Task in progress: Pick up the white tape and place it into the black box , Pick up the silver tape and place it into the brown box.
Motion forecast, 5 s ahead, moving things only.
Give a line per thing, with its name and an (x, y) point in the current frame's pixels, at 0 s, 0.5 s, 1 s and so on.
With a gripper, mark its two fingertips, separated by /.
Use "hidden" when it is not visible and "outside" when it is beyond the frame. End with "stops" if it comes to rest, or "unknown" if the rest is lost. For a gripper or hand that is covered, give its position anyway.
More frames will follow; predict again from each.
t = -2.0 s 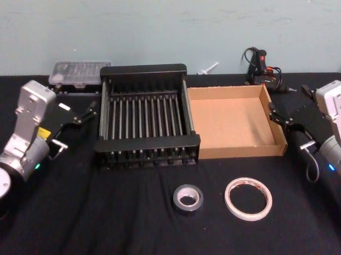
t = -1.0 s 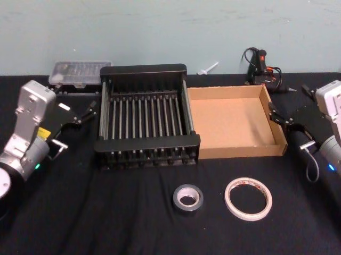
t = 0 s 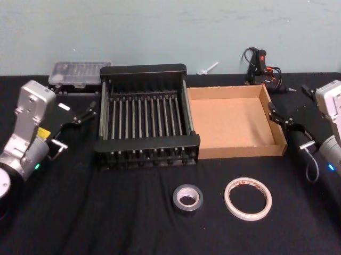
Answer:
robot's right gripper: (271, 103)/(302, 87) (270, 102)/(301, 87) (264, 113)/(295, 98) (262, 140)/(291, 125) (257, 170)/(284, 153) (254, 187)/(281, 171) (253, 196)/(279, 180) (254, 198)/(280, 182) (254, 197)/(281, 181) (254, 198)/(280, 181) (256, 196)/(278, 183)

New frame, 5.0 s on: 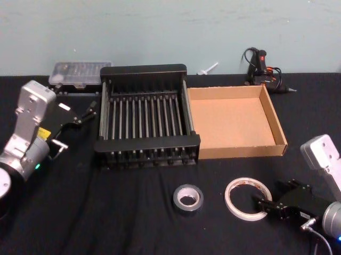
white tape roll: (248, 199) (250, 199) (255, 205) (255, 203) (255, 171) (255, 139) (230, 103) (192, 91) (165, 93) (157, 103) (164, 120)
robot's right gripper: (256, 196)/(278, 183) (263, 192)/(272, 187) (267, 191)/(270, 189) (267, 189)/(270, 187) (264, 170)/(267, 168) (268, 124)/(271, 122) (250, 86)/(253, 84) (202, 73)/(205, 70) (173, 81)/(175, 79) (169, 87)/(171, 85) (164, 90)/(174, 80)

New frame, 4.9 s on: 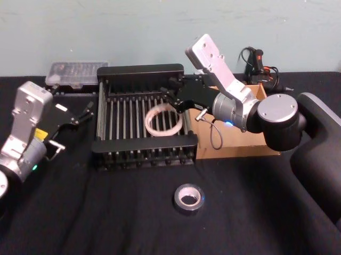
robot's right gripper: (166, 89)/(173, 82) (160, 93)/(178, 77) (158, 96)/(180, 75) (175, 90)/(199, 69) (209, 99)/(235, 79) (226, 134)/(252, 115) (209, 172)/(233, 151) (193, 189)/(216, 166) (191, 194)/(212, 171) (189, 193)/(210, 171) (188, 195)/(209, 173)

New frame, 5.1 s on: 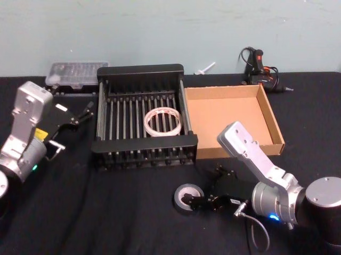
silver tape roll: (190, 199) (190, 199) (193, 197) (195, 194) (207, 175) (222, 144) (237, 111) (233, 104) (226, 106) (225, 111) (224, 119)
robot's right gripper: (188, 195)/(209, 173) (190, 192)/(206, 175) (196, 186)/(202, 180) (199, 181)/(203, 178) (211, 164)/(215, 161) (233, 132)/(237, 129) (247, 99)/(252, 96) (238, 88)/(243, 85) (229, 98)/(233, 96) (230, 99)/(234, 97) (224, 101)/(237, 95)

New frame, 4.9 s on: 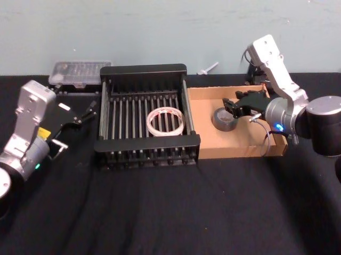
robot's right gripper: (225, 101)/(236, 95) (219, 103)/(242, 92) (218, 103)/(244, 91) (229, 90)/(257, 77) (240, 105)/(270, 92) (243, 111)/(273, 98) stops

